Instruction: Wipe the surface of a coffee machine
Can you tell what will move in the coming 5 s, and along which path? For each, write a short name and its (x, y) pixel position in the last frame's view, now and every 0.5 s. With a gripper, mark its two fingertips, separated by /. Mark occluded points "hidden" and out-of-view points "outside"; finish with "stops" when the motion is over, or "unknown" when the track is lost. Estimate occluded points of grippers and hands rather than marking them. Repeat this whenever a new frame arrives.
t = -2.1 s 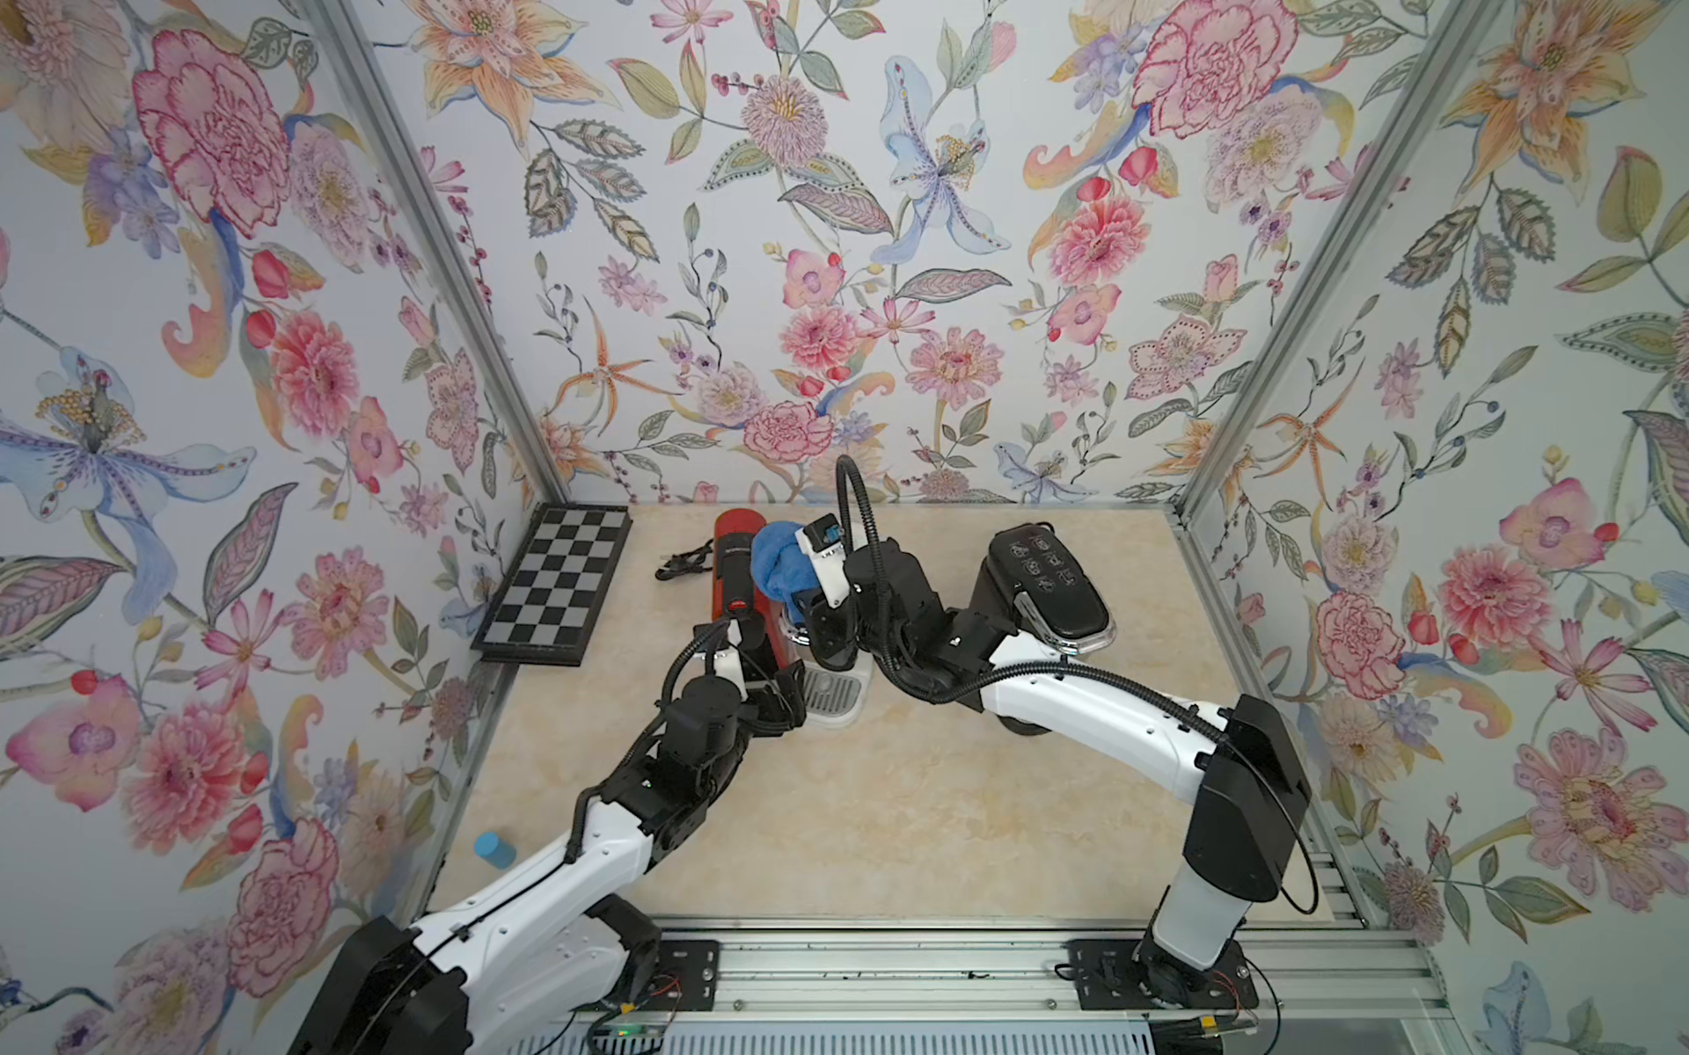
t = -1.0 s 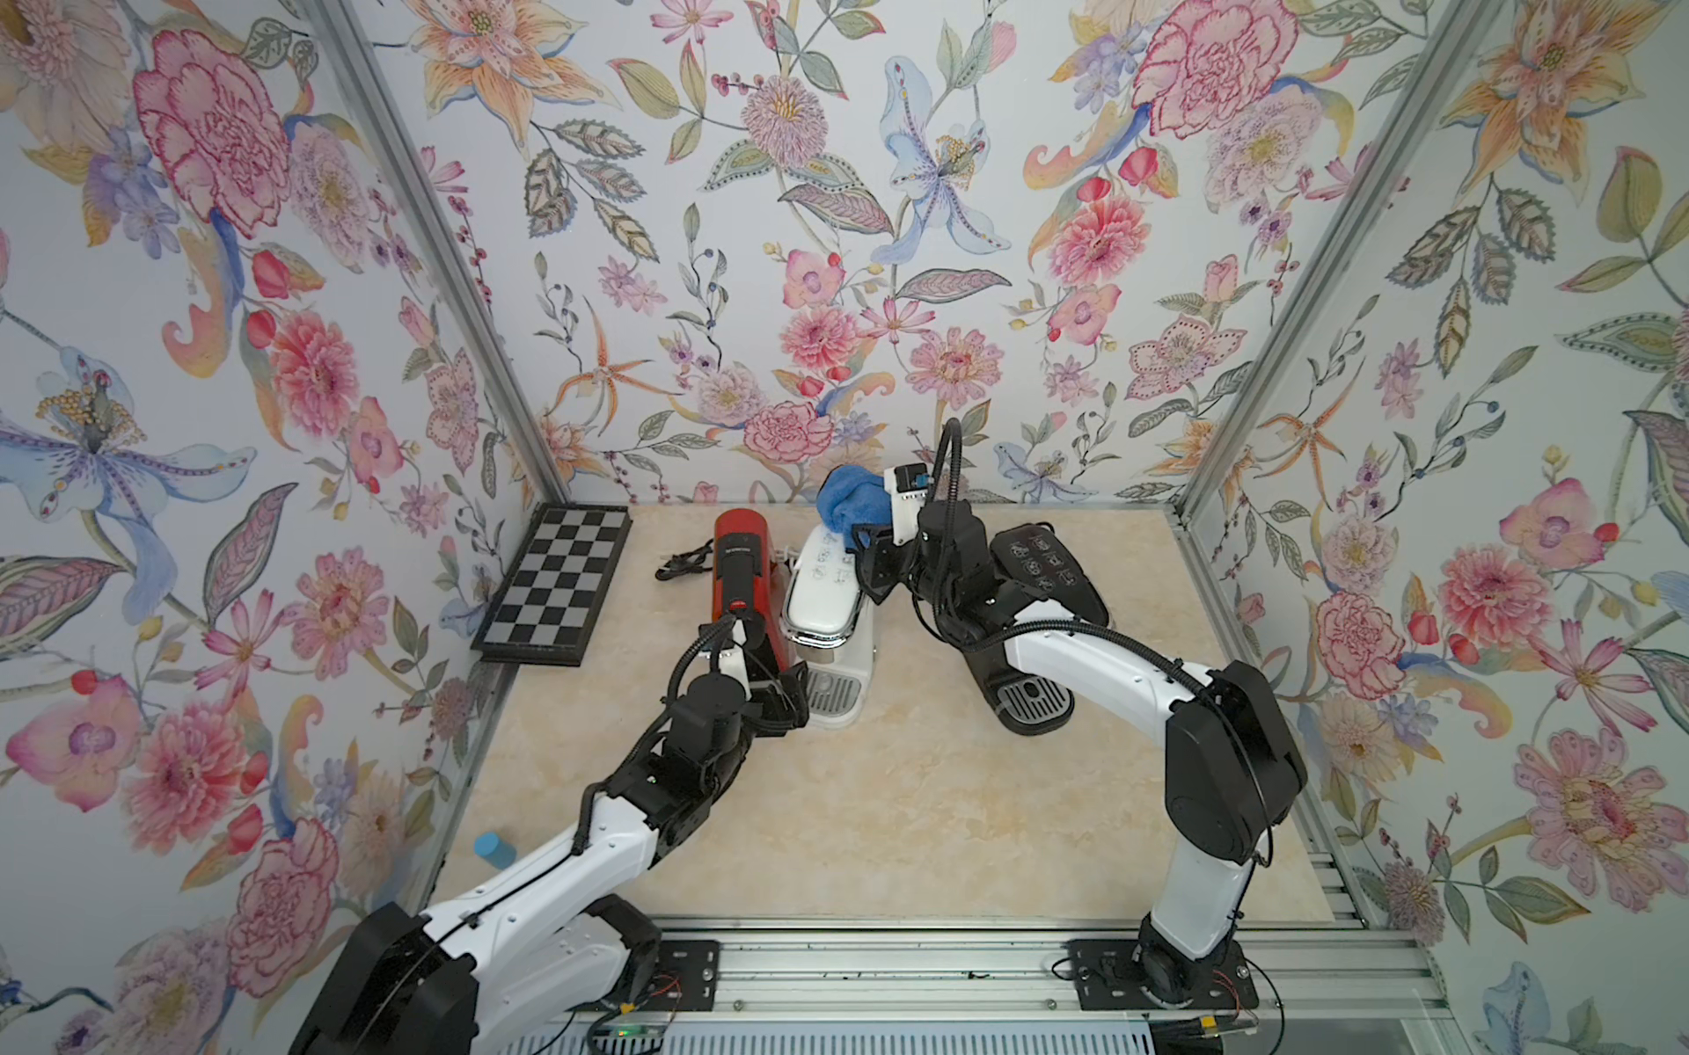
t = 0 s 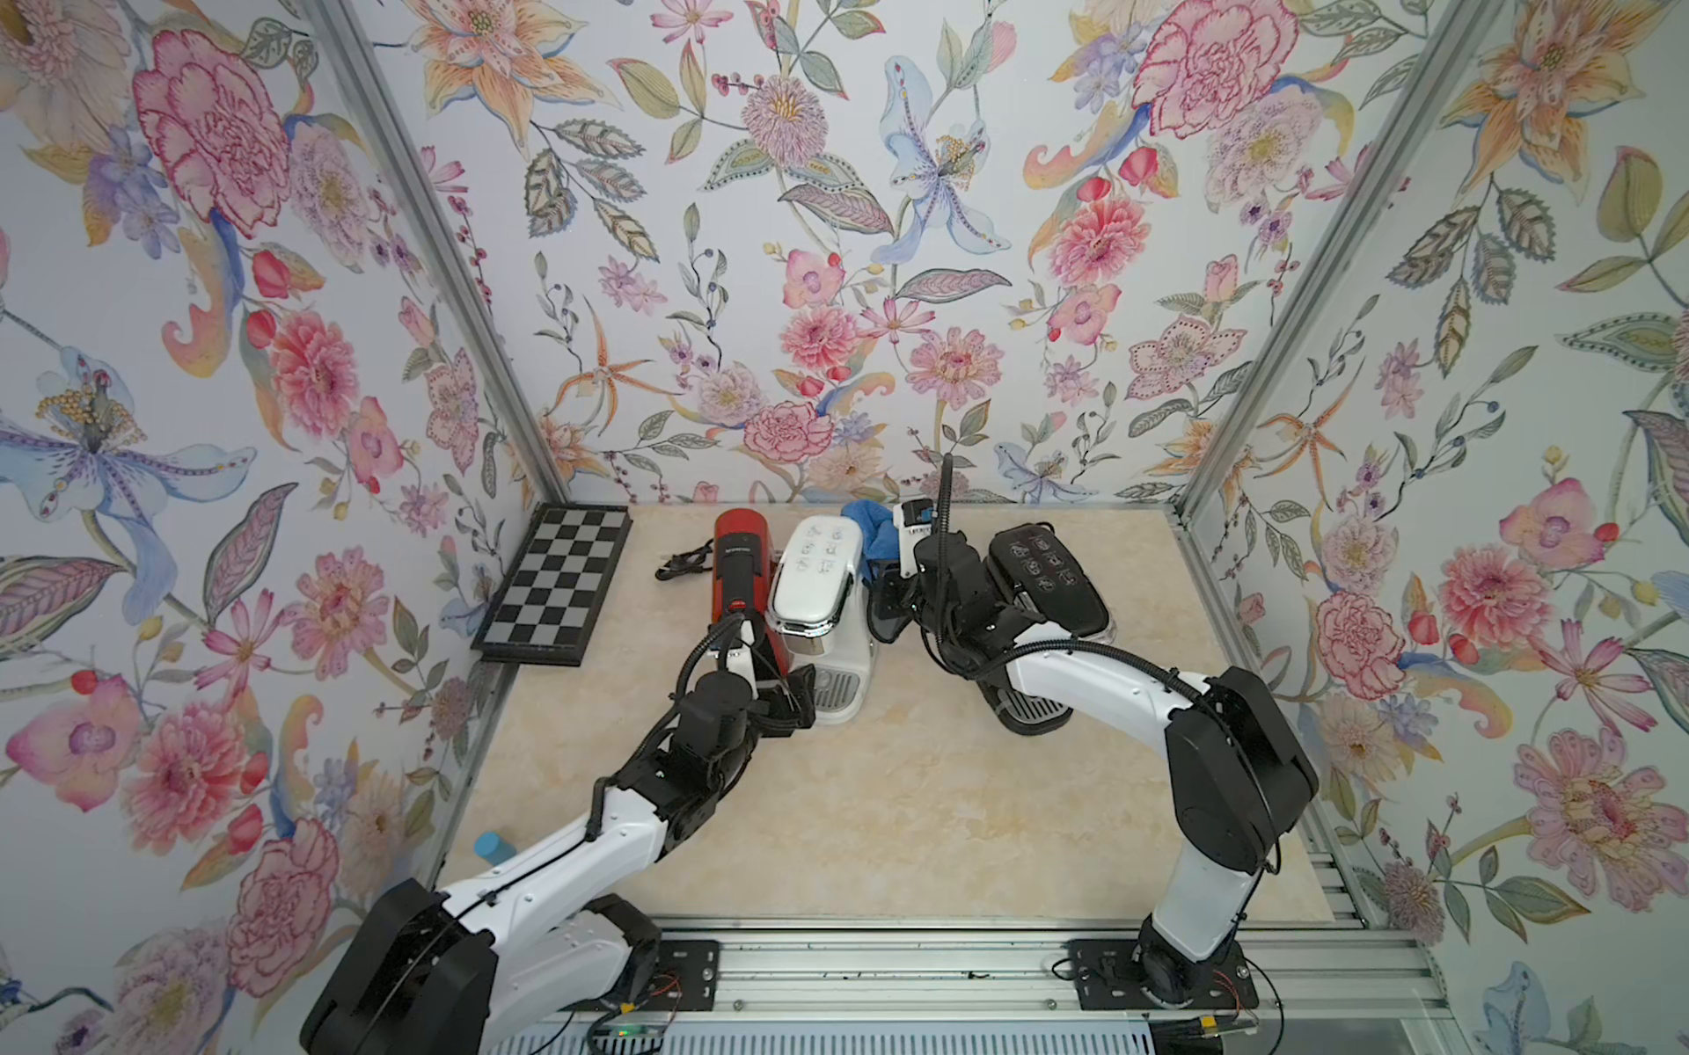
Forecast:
blue cloth: (879, 549) (888, 632) (885, 615) (889, 637) (895, 636) (899, 609) (896, 641) (895, 639) (893, 640) (894, 644) (894, 599)
robot's right gripper: (865, 568)/(883, 565) (875, 654)/(891, 651) (861, 612)/(878, 608) (876, 640)/(893, 637) (866, 658)/(882, 651) (881, 611)/(898, 600) (875, 650)/(892, 642) (874, 655)/(892, 646) (872, 630)/(890, 620) (867, 661)/(884, 652) (898, 585)/(917, 578)

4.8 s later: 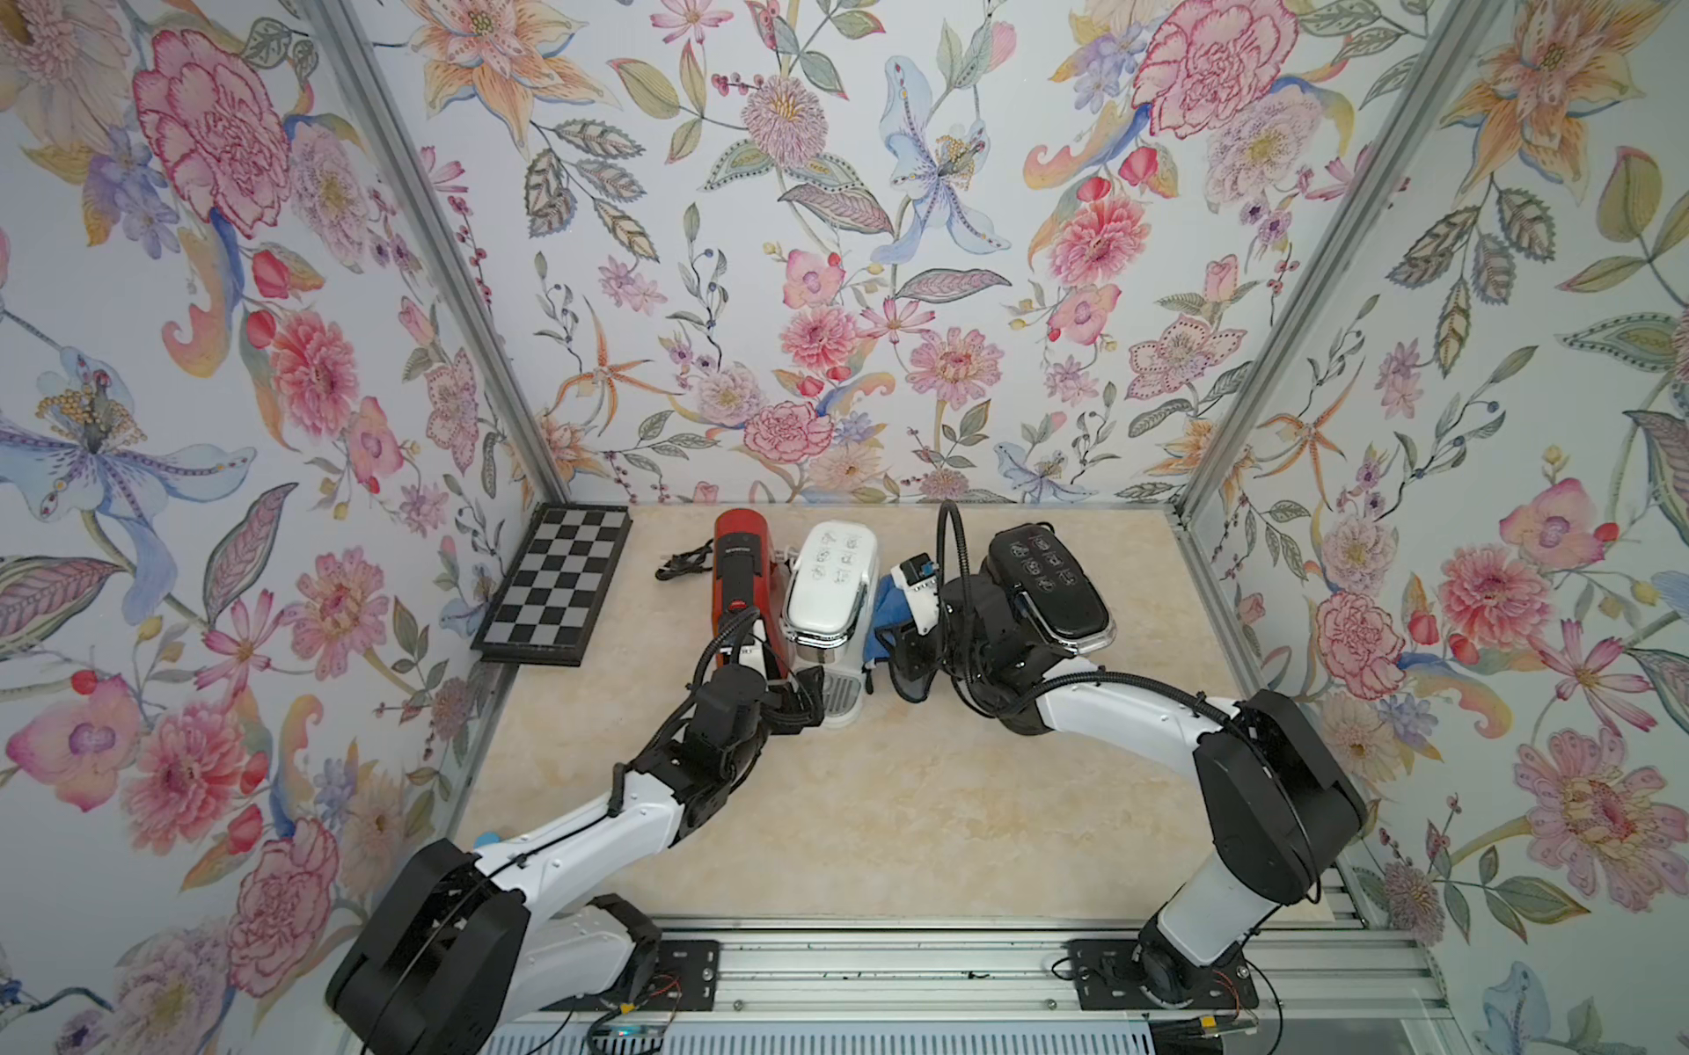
blue cloth: (897, 628) (888, 555) (879, 483) (844, 498) (850, 498) (860, 509) (875, 579) (880, 590) (878, 579) (885, 609) (893, 630)
white coffee machine: (831, 617) (831, 617) (831, 617) (831, 617) (831, 617) (829, 622) (820, 637) stops
robot's right gripper: (876, 632)/(894, 624) (913, 525)/(928, 523) (869, 471)/(874, 474) (830, 496)/(837, 499) (832, 498)/(841, 500) (839, 516)/(850, 518) (843, 591)/(853, 593) (858, 601)/(868, 602) (864, 560)/(870, 563) (856, 577)/(864, 578) (869, 649)/(880, 651)

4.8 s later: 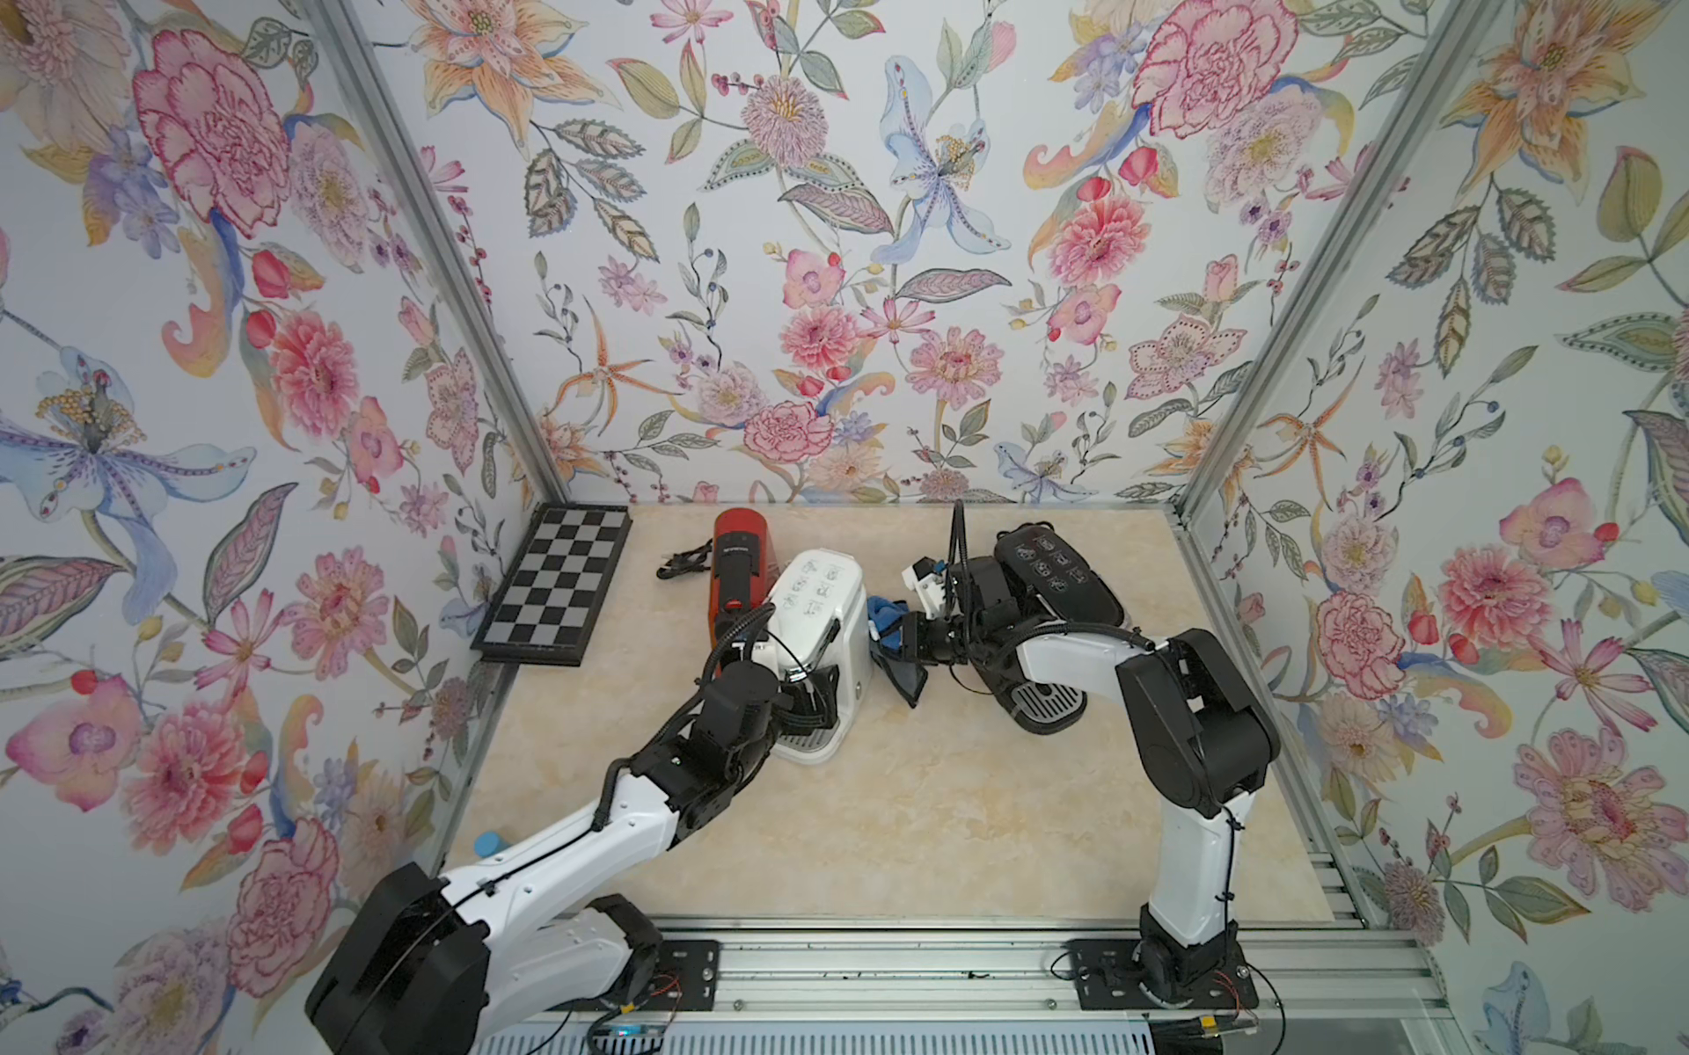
blue cloth: (895, 644) (891, 610) (885, 590) (889, 630) (892, 623) (904, 626) (891, 695) (866, 719) (913, 656) (921, 647) (883, 695)
white coffee machine: (815, 649) (815, 649) (815, 649) (815, 649) (809, 649) (806, 649) (809, 649) (823, 641) (853, 620) stops
robot's right gripper: (870, 642)/(880, 645) (867, 634)/(877, 636) (863, 581)/(872, 581) (867, 652)/(877, 655) (871, 633)/(882, 635) (895, 630)/(907, 625) (871, 720)/(881, 711) (826, 706)/(835, 701) (890, 635)/(900, 635) (894, 622)/(903, 623) (883, 710)/(893, 710)

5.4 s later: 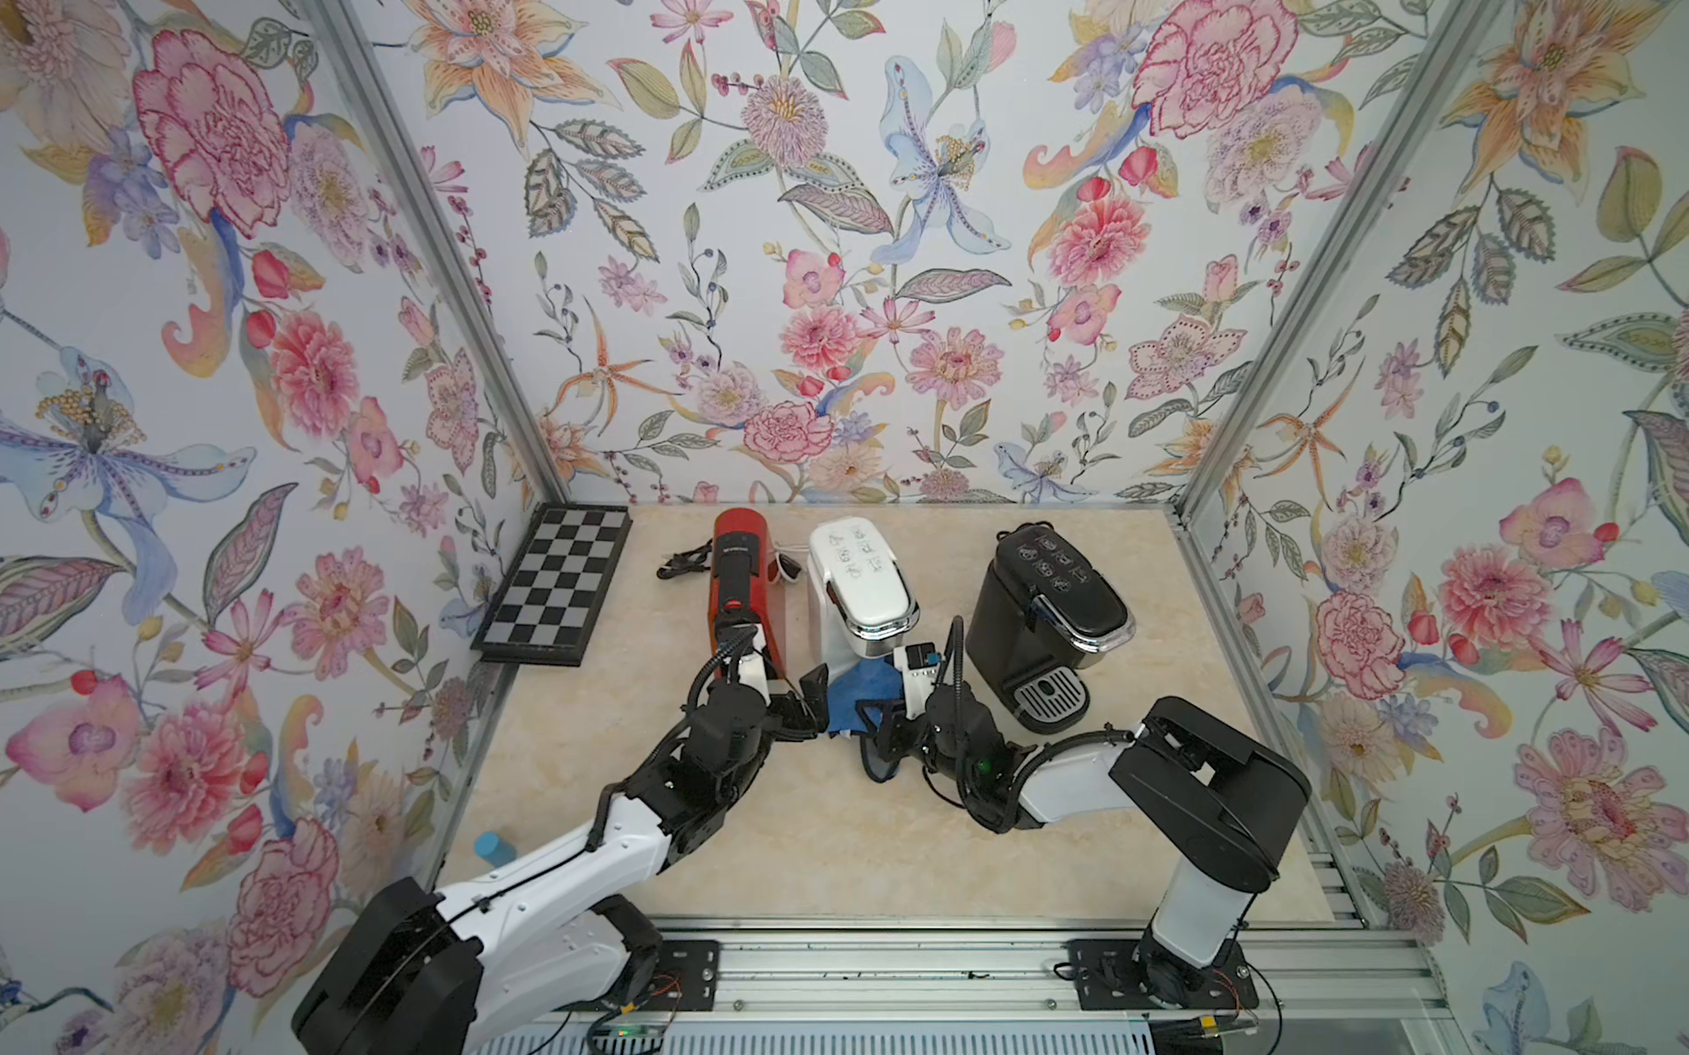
blue cloth: (866, 702) (832, 686) (821, 662) (884, 688) (887, 688) (858, 607) (850, 646) (837, 683) (808, 628) (805, 634) (805, 650)
white coffee machine: (860, 612) (857, 612) (858, 599) (889, 609) stops
robot's left gripper: (764, 670)/(825, 668) (753, 676)/(814, 673) (752, 678)/(812, 674) (754, 681)/(814, 678) (775, 681)/(833, 681) (774, 681)/(832, 680) (770, 683)/(828, 680) (764, 694)/(822, 691) (760, 702)/(817, 698) stops
robot's right gripper: (857, 703)/(868, 701) (823, 690)/(834, 683) (818, 657)/(830, 650) (884, 700)/(896, 695) (887, 683)/(900, 677) (859, 600)/(874, 591) (840, 649)/(854, 641) (850, 684)/(863, 676) (813, 620)/(827, 612) (805, 613)/(818, 605) (812, 651)/(825, 642)

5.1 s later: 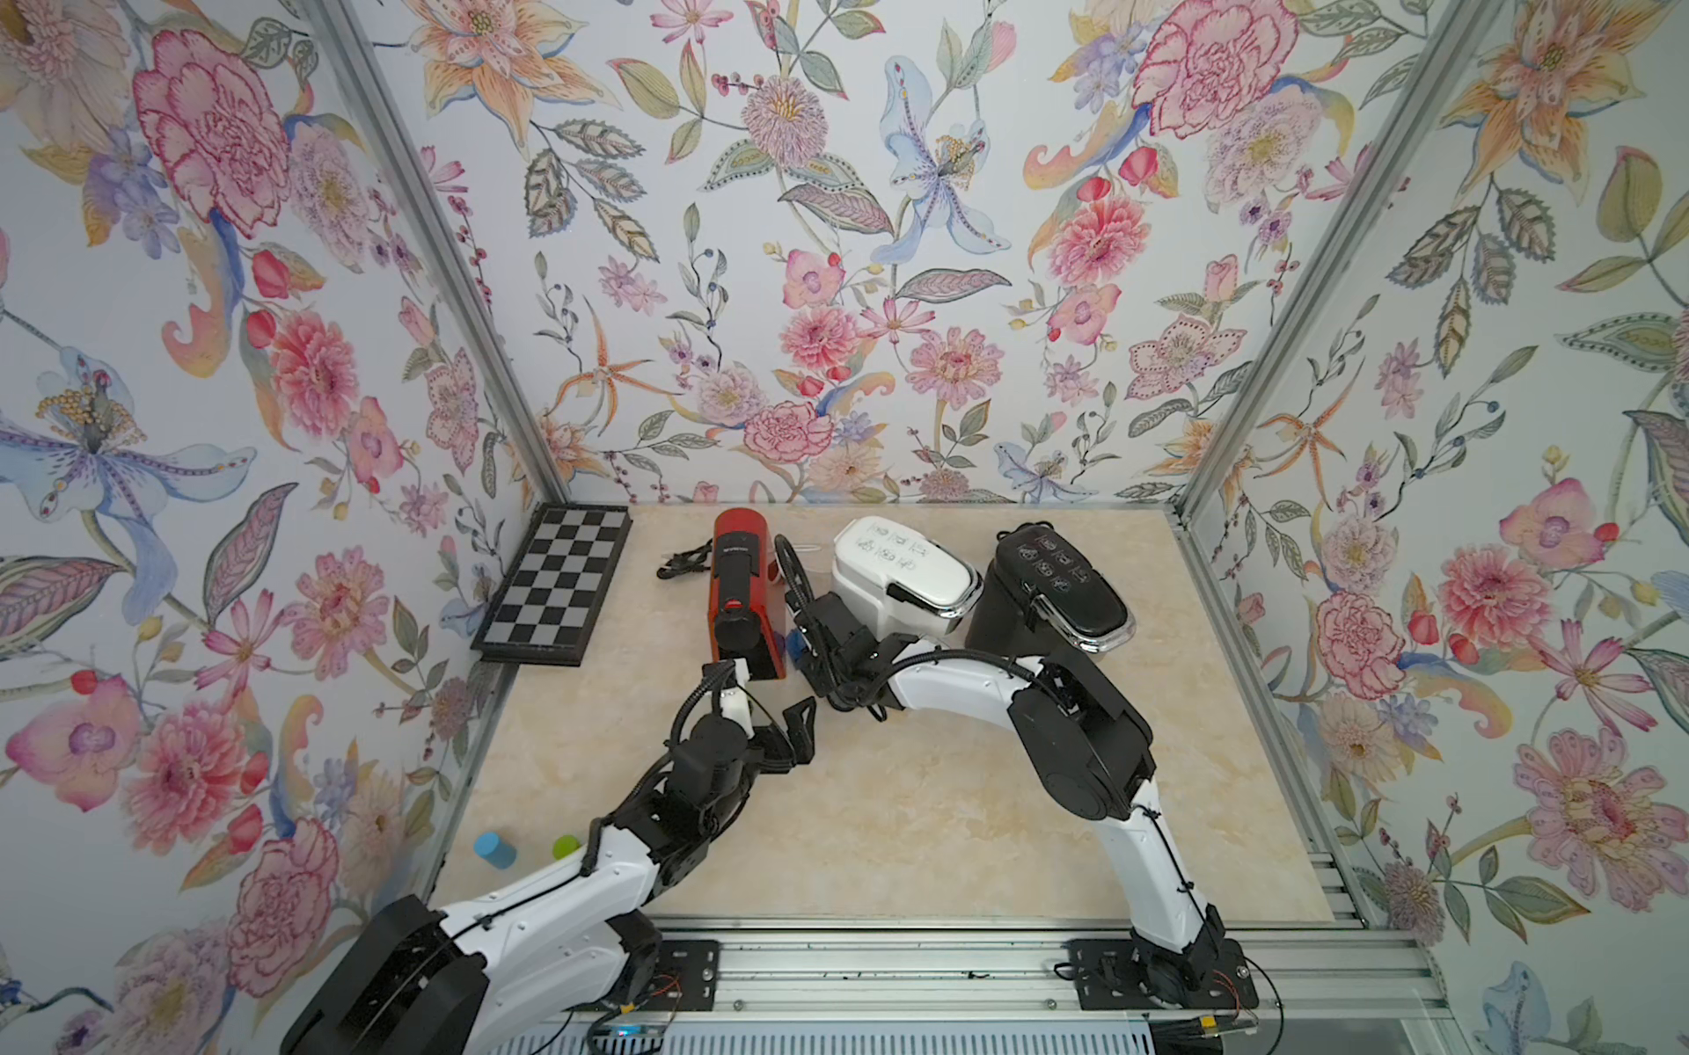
blue cloth: (805, 654) (802, 609) (845, 618) (884, 662) (875, 677) (855, 679) (814, 640) (752, 559) (728, 559) stops
robot's left gripper: (756, 706)/(813, 702) (756, 706)/(813, 702) (756, 708)/(813, 703) (757, 707)/(814, 702) (758, 702)/(815, 698) (728, 675)/(788, 667) (666, 663)/(725, 644) (658, 675)/(718, 660) (685, 664)/(738, 658) (708, 651)/(729, 649) (703, 678)/(724, 677)
robot's right gripper: (813, 652)/(826, 644) (815, 600)/(830, 591) (864, 606)/(880, 597) (912, 660)/(928, 652) (900, 670)/(915, 662) (848, 695)/(862, 685) (822, 652)/(838, 640) (747, 560)/(763, 547) (725, 557)/(741, 547) stops

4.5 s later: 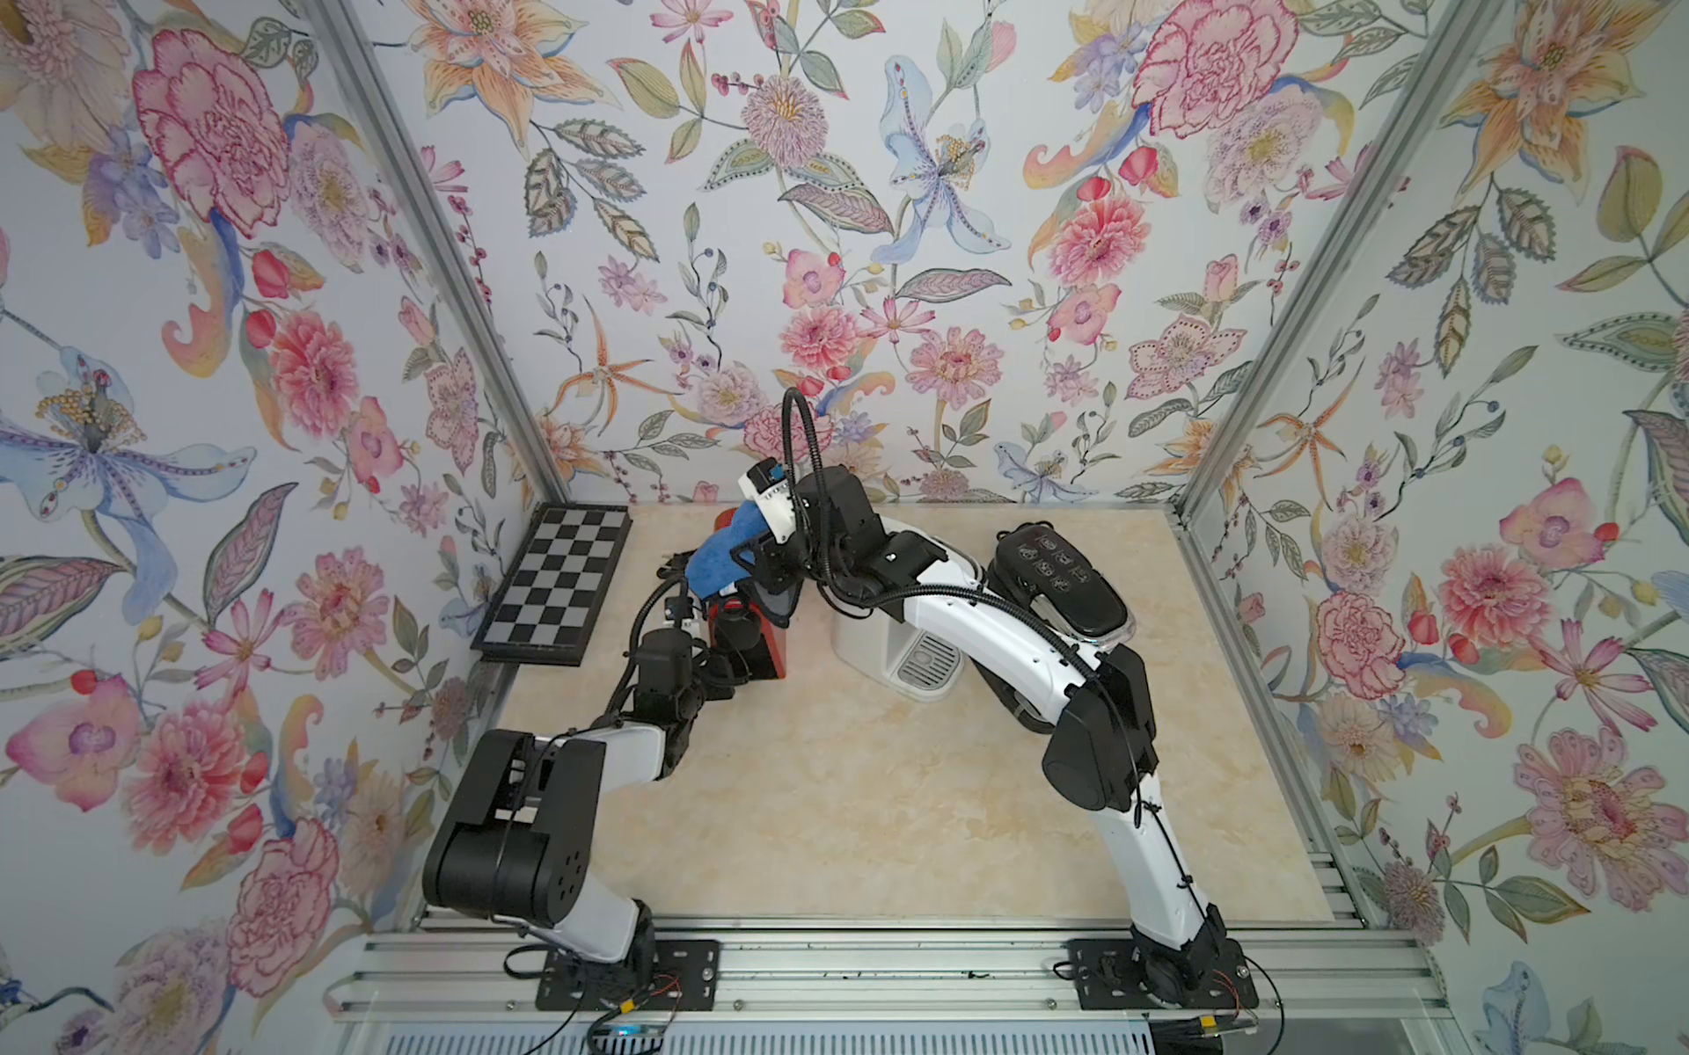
blue cloth: (731, 557) (727, 560) (728, 559) (739, 559) (747, 554) (732, 578) (729, 576) (740, 566) (734, 603) (747, 612) (813, 675)
red coffee machine: (744, 593) (744, 593) (744, 593) (744, 593) (744, 593) (750, 620) (752, 638) stops
robot's left gripper: (708, 651)/(729, 649) (703, 678)/(724, 677) (695, 667)/(737, 664) (702, 646)/(734, 641) (714, 636)/(727, 634) (717, 662)/(729, 661) (720, 686)/(733, 684) stops
robot's right gripper: (731, 554)/(747, 543) (726, 559)/(742, 548) (728, 557)/(744, 547) (740, 554)/(756, 544) (748, 548)/(764, 538) (743, 556)/(759, 545) (710, 608)/(724, 596) (751, 557)/(765, 550) (722, 626)/(737, 615) (742, 634)/(754, 625) (793, 703)/(805, 696)

